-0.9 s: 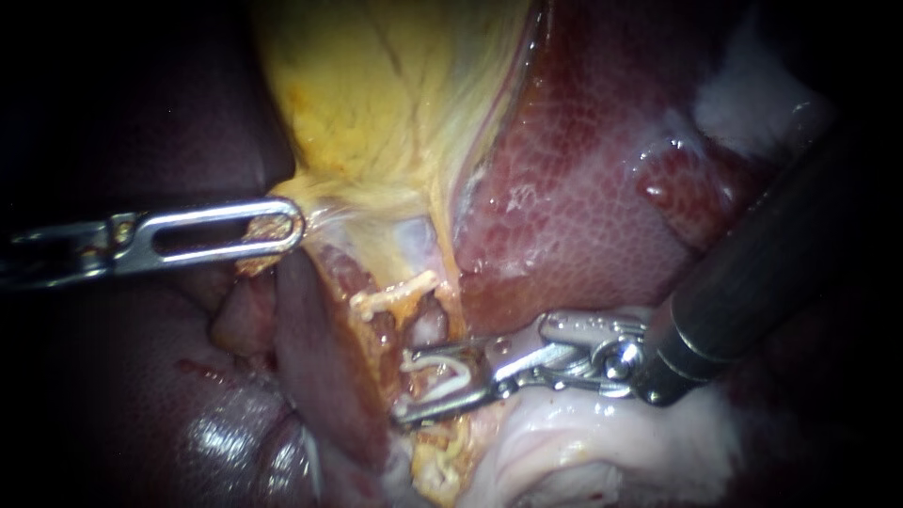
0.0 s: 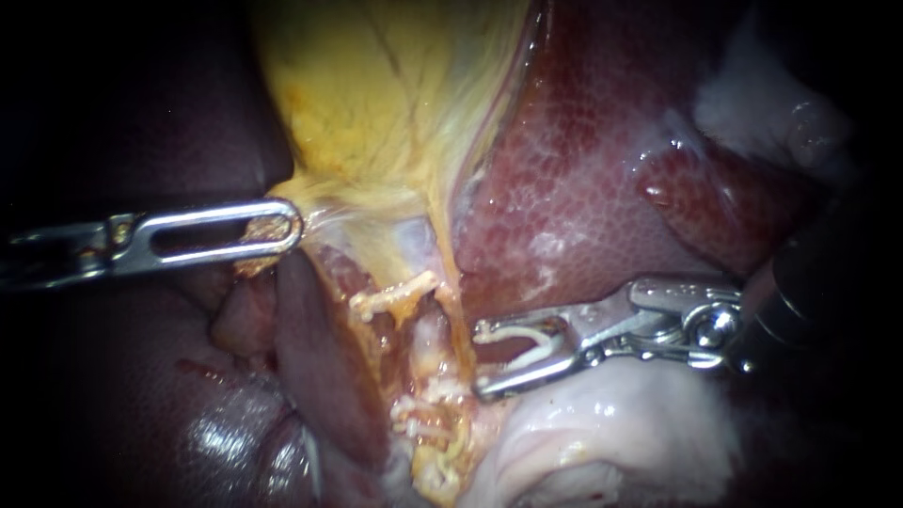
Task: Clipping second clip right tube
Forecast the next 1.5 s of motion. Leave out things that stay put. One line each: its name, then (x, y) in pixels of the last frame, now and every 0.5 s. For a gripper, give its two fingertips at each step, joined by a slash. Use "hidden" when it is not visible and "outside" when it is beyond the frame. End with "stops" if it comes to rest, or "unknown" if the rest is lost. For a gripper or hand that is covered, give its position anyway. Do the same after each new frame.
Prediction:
white surgical clip: (516, 350) (503, 338) (466, 370) (449, 377)
right gripper: (478, 326)/(477, 391) (466, 316)/(466, 380) (426, 343)/(425, 410) (415, 349)/(411, 416)

